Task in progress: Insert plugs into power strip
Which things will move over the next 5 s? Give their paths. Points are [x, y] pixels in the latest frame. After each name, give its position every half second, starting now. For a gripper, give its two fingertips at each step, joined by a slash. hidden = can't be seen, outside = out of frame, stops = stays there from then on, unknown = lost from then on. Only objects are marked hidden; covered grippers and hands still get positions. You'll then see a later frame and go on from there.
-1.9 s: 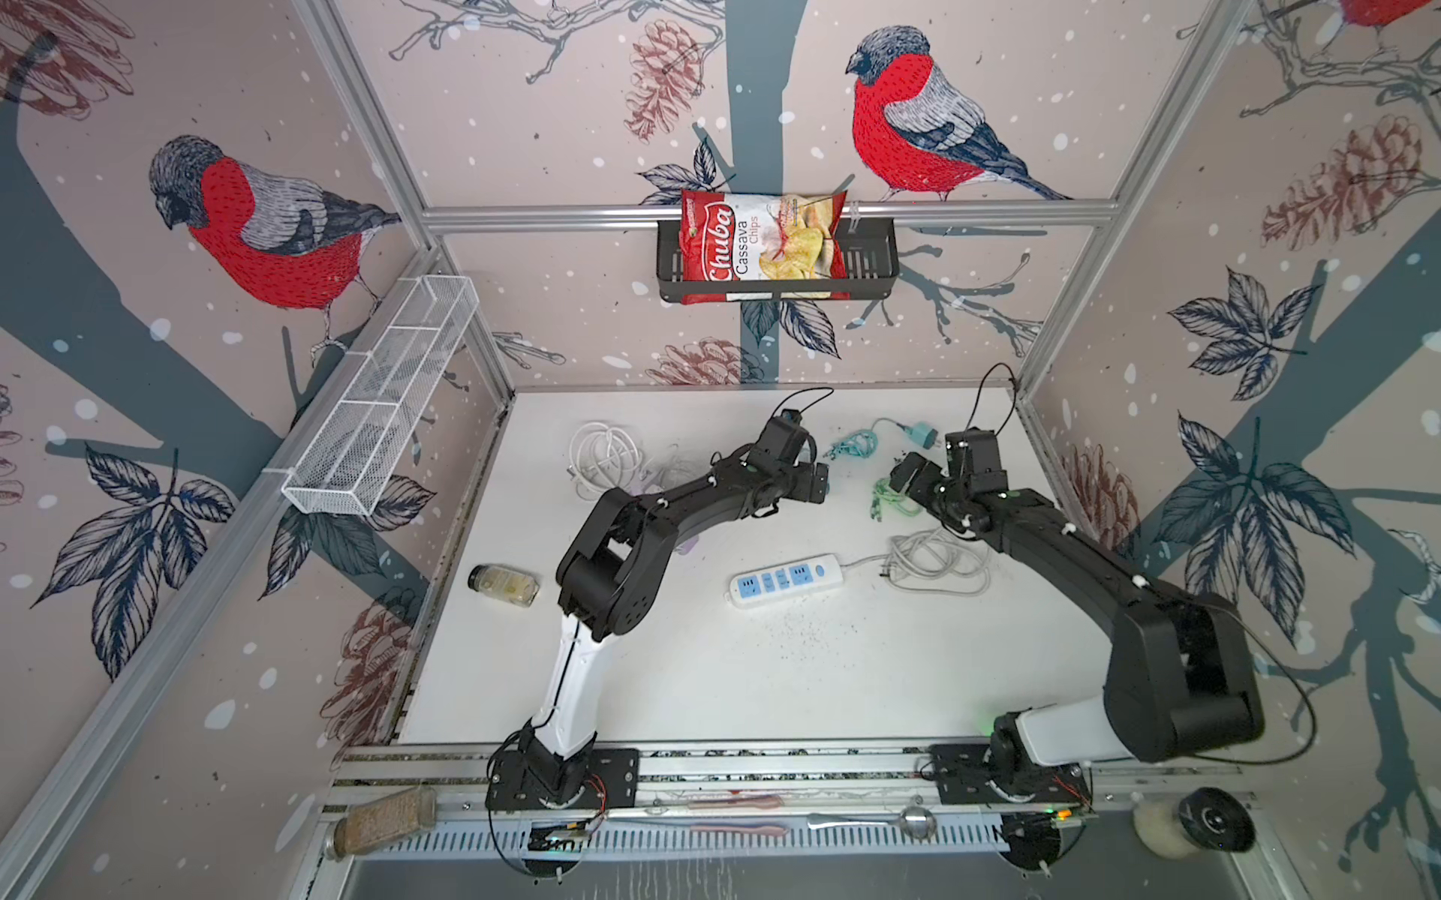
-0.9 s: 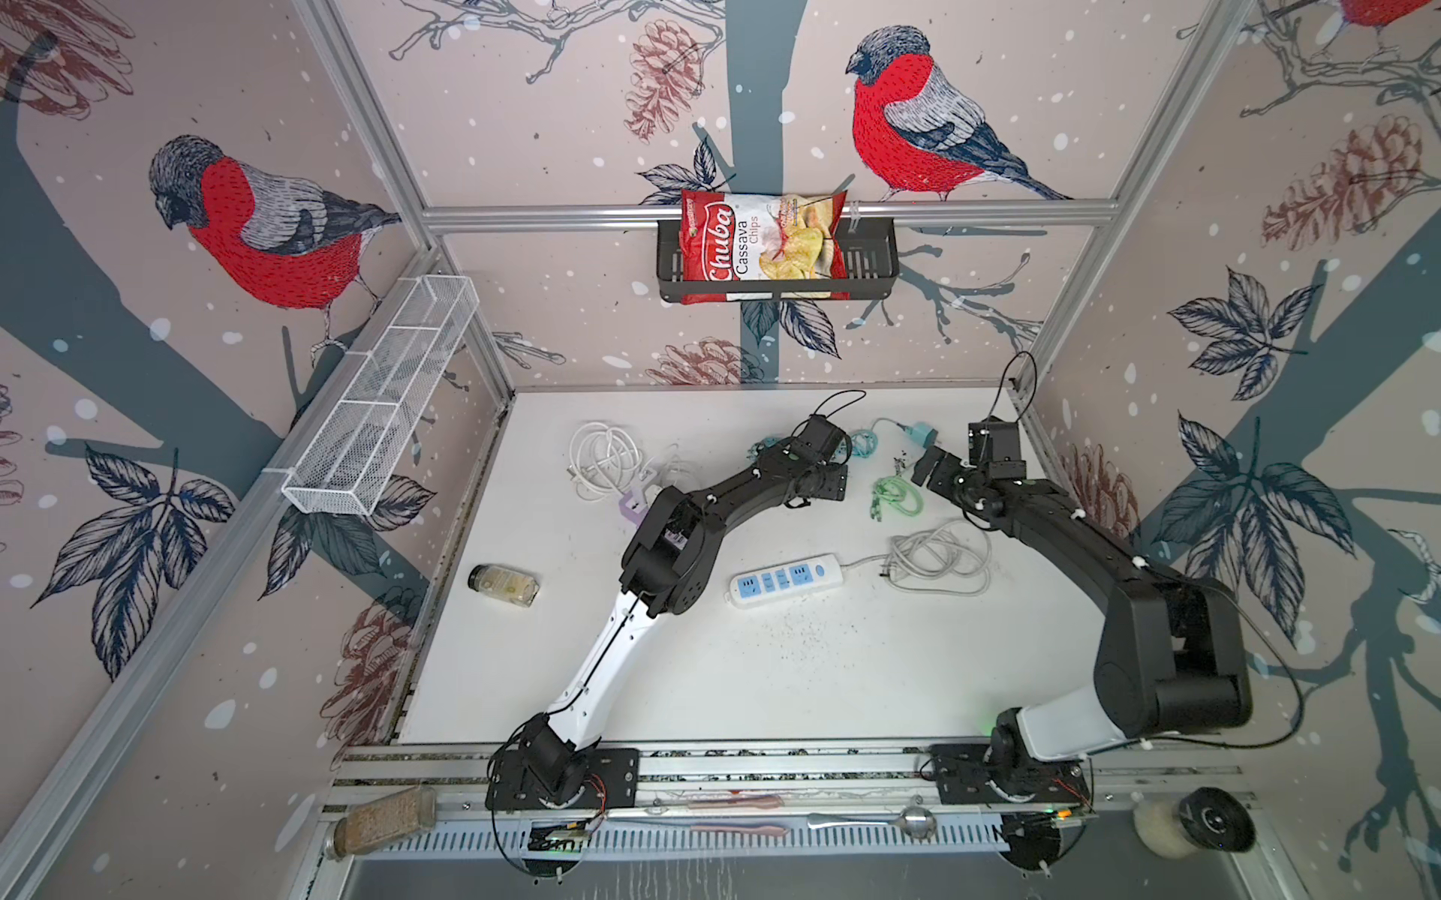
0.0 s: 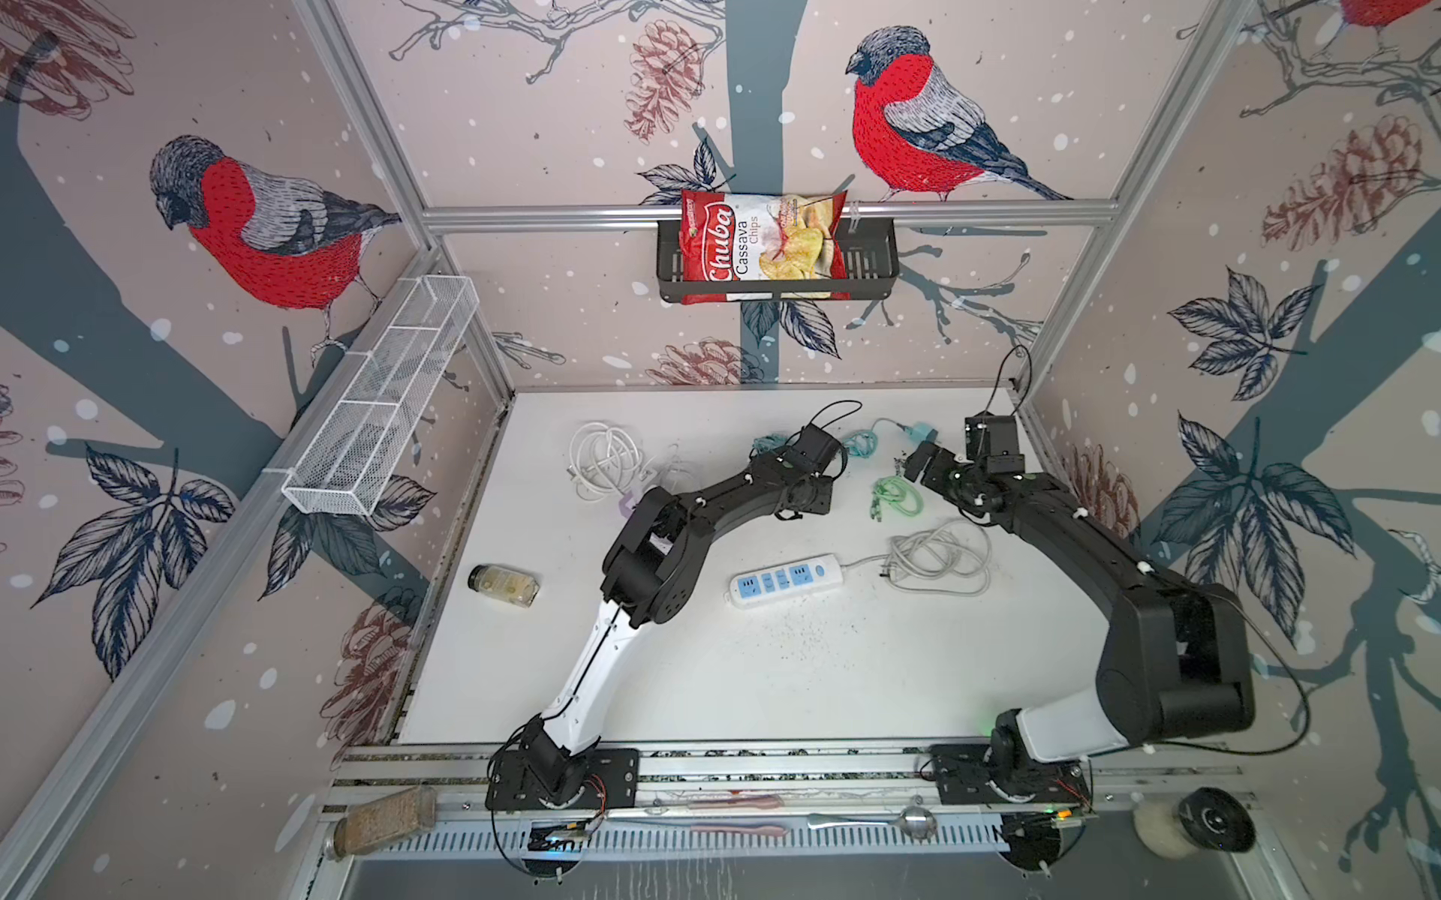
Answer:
teal plug with coiled cable: [781, 457] [793, 473] [791, 488] [794, 487] [795, 484] [795, 484] [796, 481] [800, 460] [798, 463] [775, 483] [751, 513]
robot's left gripper: [801, 494]/[823, 497] [780, 498]/[803, 506] [771, 511]/[792, 522] [774, 505]/[795, 518] [775, 503]/[796, 516] [778, 505]/[798, 517] [775, 501]/[798, 515] [760, 491]/[798, 512] [696, 501]/[748, 517] [644, 524]/[702, 528] [634, 535]/[693, 537]
robot's right gripper: [907, 462]/[952, 487] [843, 477]/[884, 495] [808, 475]/[837, 494] [784, 487]/[804, 496] [780, 497]/[797, 503] [779, 501]/[789, 504] [780, 499]/[789, 501] [788, 464]/[798, 465] [802, 461]/[813, 459] [765, 507]/[776, 499] [753, 536]/[763, 527]

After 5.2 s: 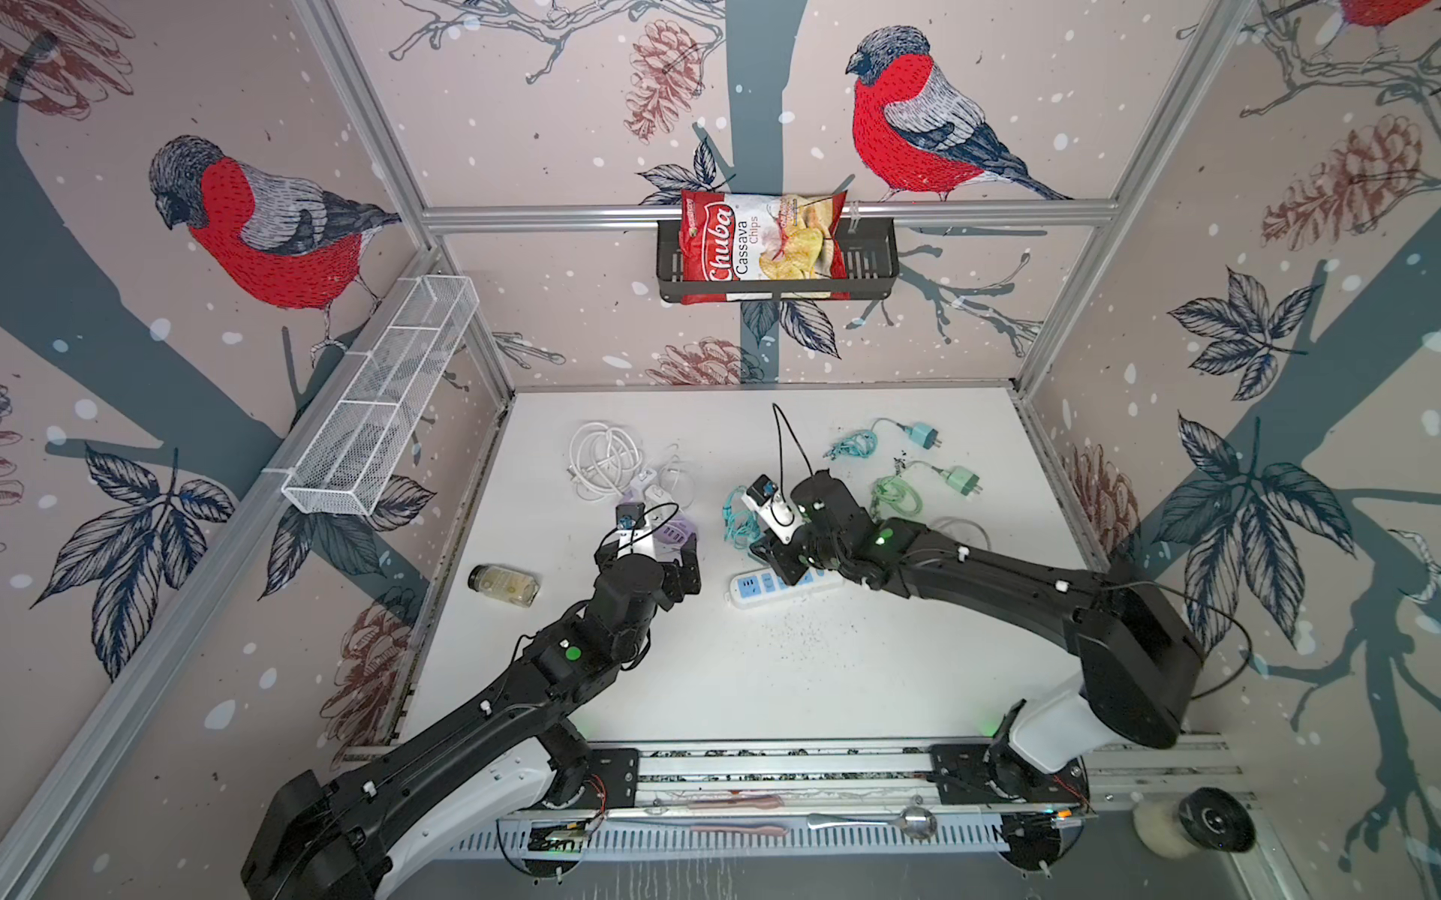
white and blue power strip: [783, 580] [783, 580] [783, 580] [783, 580] [783, 580] [783, 574] [781, 555] [781, 543] stops
teal plug with coiled cable: [750, 524] [750, 526] [759, 526] [759, 526] [750, 523] [757, 515] [773, 503] [761, 493] [745, 486] [738, 493] [734, 497]
robot's left gripper: [634, 536]/[692, 537] [643, 557]/[698, 559] [665, 579]/[715, 583] [676, 593]/[721, 597] [700, 616]/[742, 623] [713, 592]/[755, 597] [730, 558]/[773, 564] [702, 559]/[748, 562] [701, 559]/[747, 565] [656, 552]/[708, 555] [641, 556]/[695, 556]
robot's right gripper: [753, 548]/[762, 537] [753, 553]/[761, 541] [764, 554]/[772, 544] [758, 550]/[766, 540] [749, 545]/[757, 535] [753, 539]/[761, 529] [770, 525]/[779, 516] [760, 499]/[768, 491] [739, 512]/[747, 503] stops

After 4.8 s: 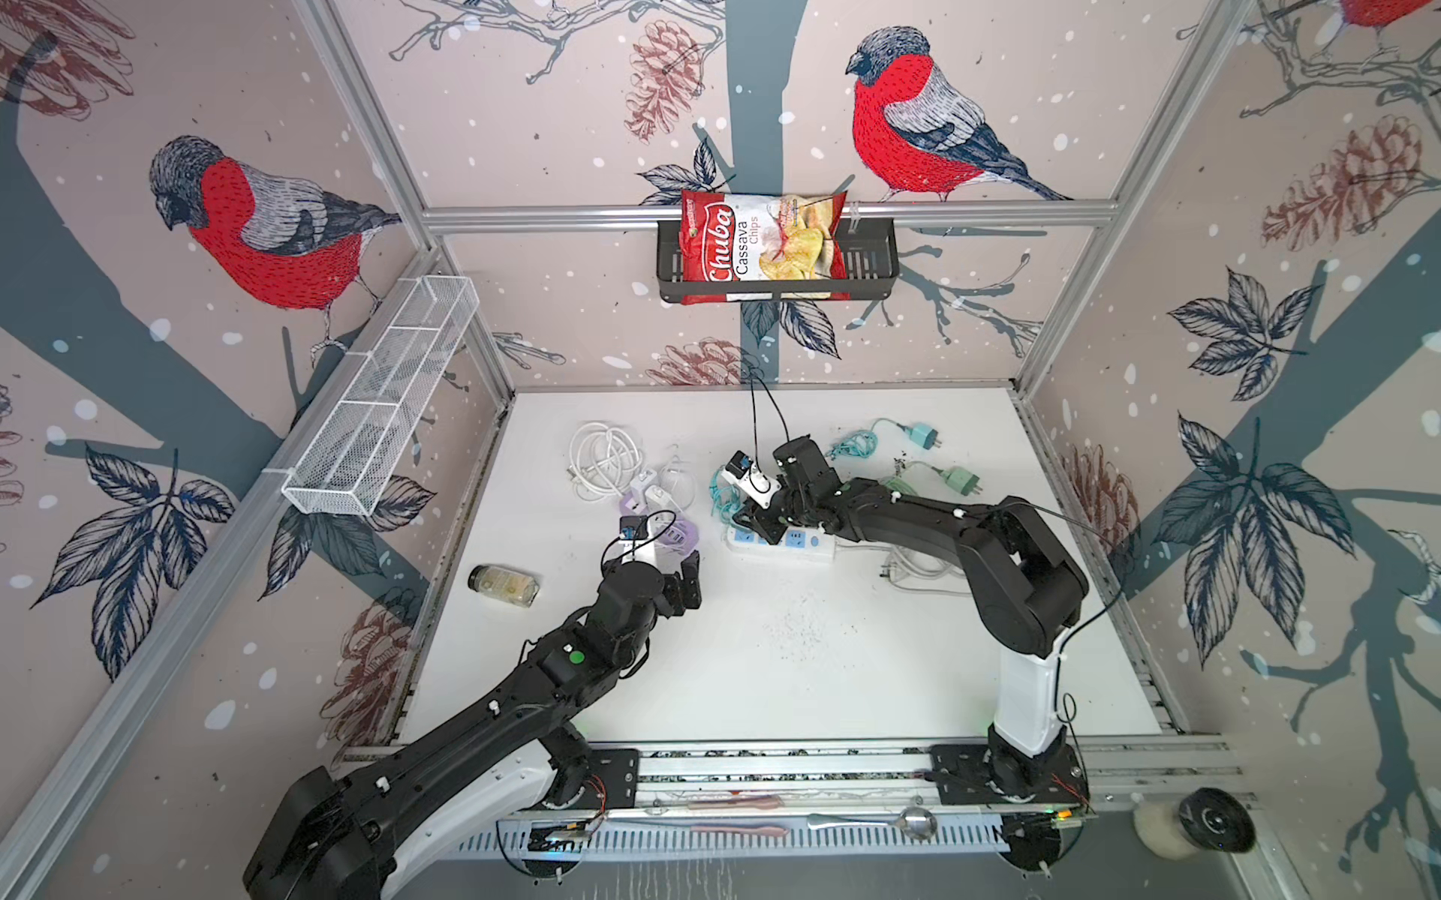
robot's left gripper: [642, 553]/[696, 554] [640, 555]/[694, 556] [639, 552]/[693, 552] [637, 541]/[694, 543] [633, 540]/[690, 542] [623, 544]/[680, 542] [624, 543]/[682, 542] [642, 522]/[699, 523] [715, 475]/[768, 482] [751, 460]/[801, 471] [735, 462]/[786, 474]
robot's right gripper: [735, 519]/[742, 509] [743, 518]/[750, 508] [750, 525]/[756, 514] [736, 527]/[743, 517] [721, 510]/[729, 501] [722, 529]/[736, 512] [739, 520]/[758, 500] [829, 475]/[858, 464] [929, 431]/[961, 440] [922, 419]/[949, 423] [912, 433]/[938, 429]

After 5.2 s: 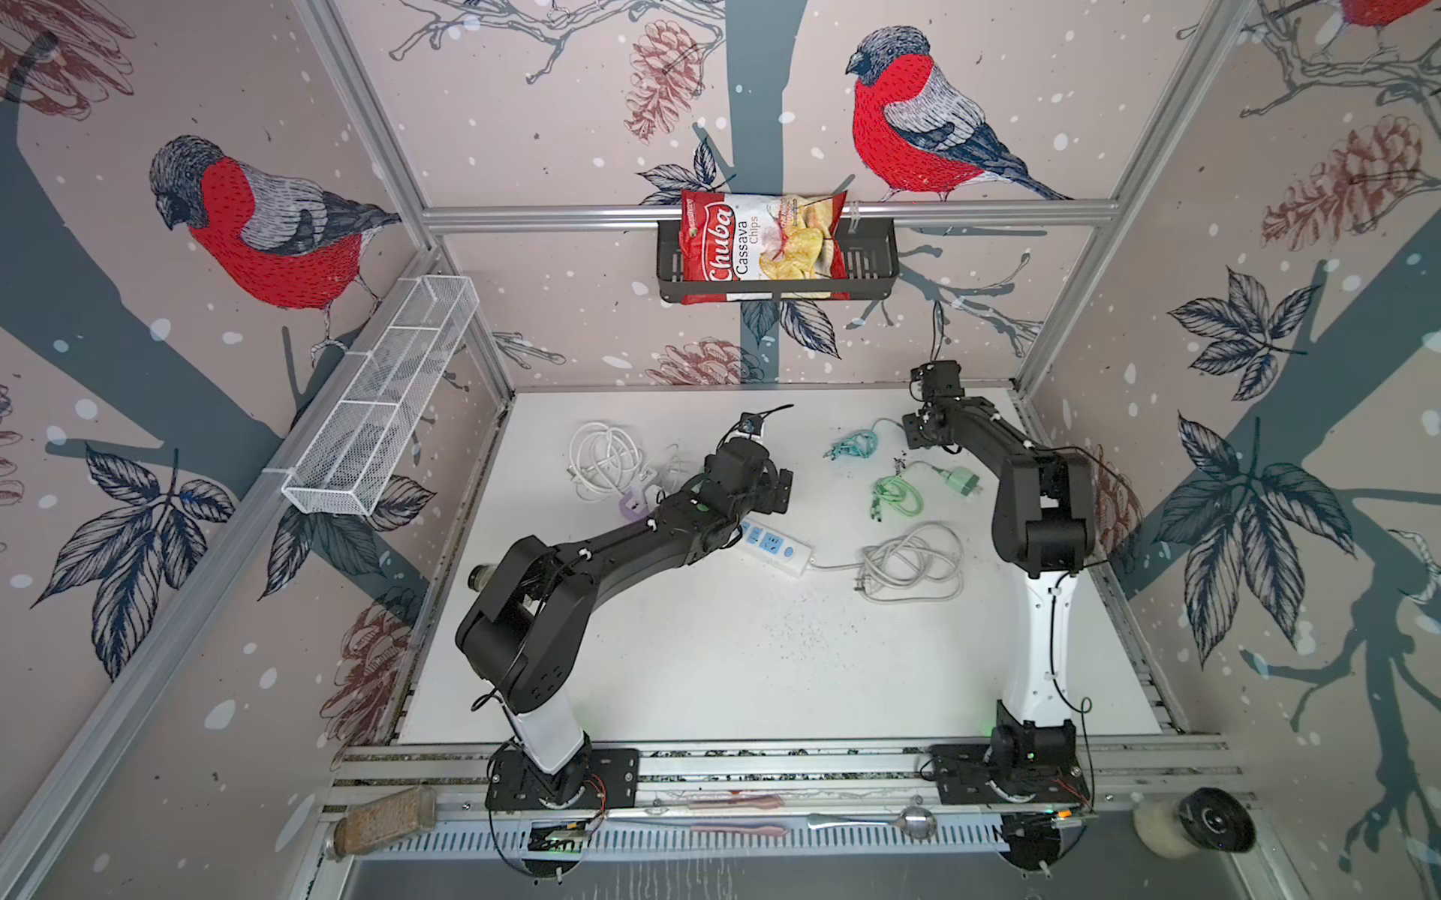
teal plug with coiled cable: [880, 439] [880, 439] [879, 439] [876, 437] [876, 436] [876, 436] [876, 436] [869, 431] [853, 423] [811, 463] [813, 466]
robot's left gripper: [734, 462]/[785, 473] [729, 465]/[780, 476] [728, 466]/[780, 476] [727, 467]/[779, 478] [723, 470]/[774, 480] [714, 473]/[765, 483] [710, 475]/[761, 484] [706, 478]/[758, 487] [696, 484]/[747, 492] [703, 493]/[754, 502] [716, 509]/[763, 520]
robot's right gripper: [912, 434]/[937, 429] [907, 429]/[931, 423] [903, 428]/[922, 422] [898, 440]/[913, 436] [895, 425]/[916, 421] [899, 431]/[917, 428] [902, 435]/[916, 432] [904, 438]/[916, 435] [876, 410]/[888, 408] [834, 451]/[845, 447] [822, 463]/[832, 460]

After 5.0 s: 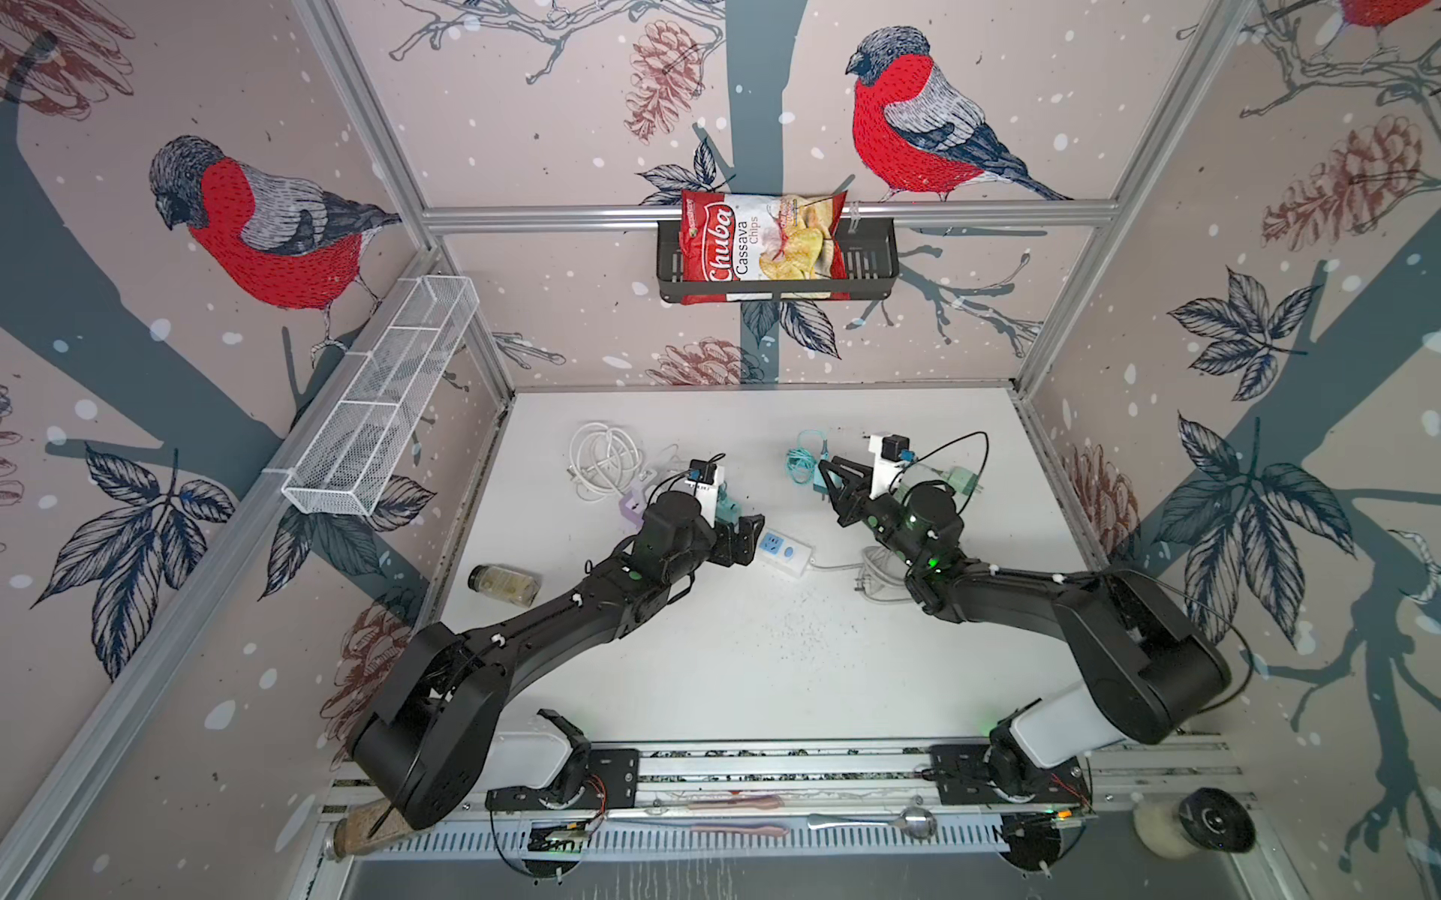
teal plug with coiled cable: [813, 466] [793, 485] [789, 491] [790, 488] [790, 488] [788, 488] [787, 487] [785, 485] [783, 484] [781, 488] [781, 496]
robot's left gripper: [716, 509]/[763, 520] [722, 530]/[767, 543] [747, 533]/[789, 549] [761, 516]/[799, 530] [775, 505]/[807, 518] [781, 506]/[810, 518] [781, 503]/[809, 515] [784, 503]/[805, 513] [782, 500]/[803, 510] [777, 505]/[797, 515] [779, 510]/[798, 522]
robot's right gripper: [822, 463]/[832, 460] [803, 485]/[813, 482] [805, 487]/[815, 484] [805, 488]/[814, 486] [802, 487]/[810, 486] [800, 484]/[808, 483] [797, 483]/[804, 483] [793, 484]/[801, 484] [789, 479]/[798, 480] [778, 480]/[796, 481] [802, 468]/[824, 469]

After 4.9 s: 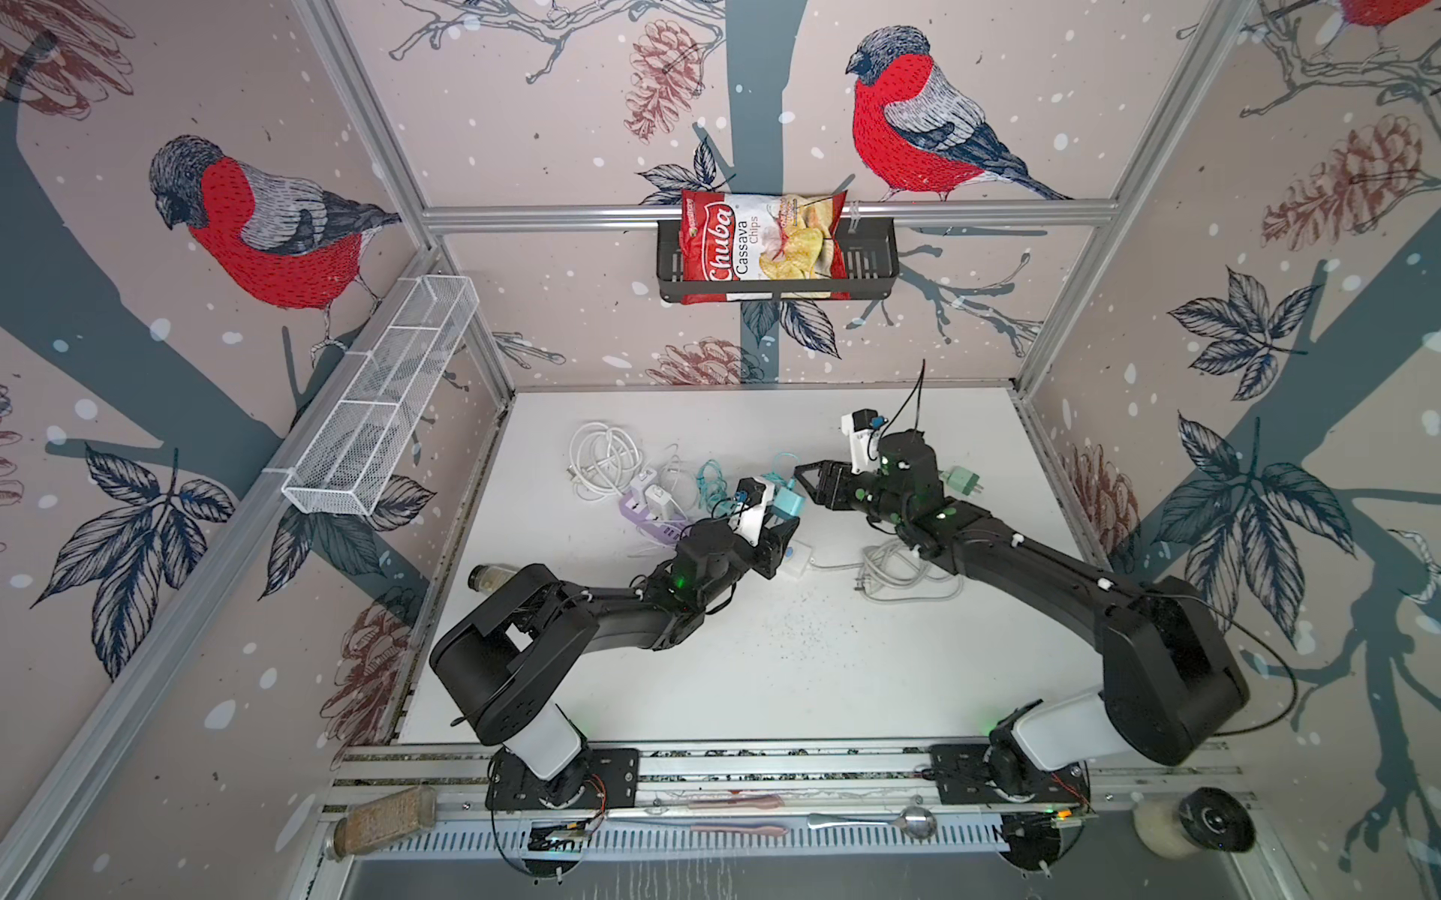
robot's left gripper: [778, 508]/[798, 520] [779, 515]/[798, 529] [777, 516]/[796, 531] [776, 518]/[794, 534] [776, 517]/[795, 533] [777, 518]/[795, 535] [772, 503]/[797, 522] [750, 498]/[784, 518] [702, 504]/[741, 514] [669, 524]/[710, 530] [664, 522]/[706, 528]
robot's right gripper: [796, 470]/[819, 472] [798, 490]/[818, 487] [785, 505]/[802, 502] [779, 513]/[794, 509] [780, 519]/[792, 515] [782, 520]/[791, 517] [789, 497]/[799, 494] [796, 472]/[808, 469] [790, 500]/[802, 494] [788, 489]/[800, 485] [787, 502]/[798, 498]

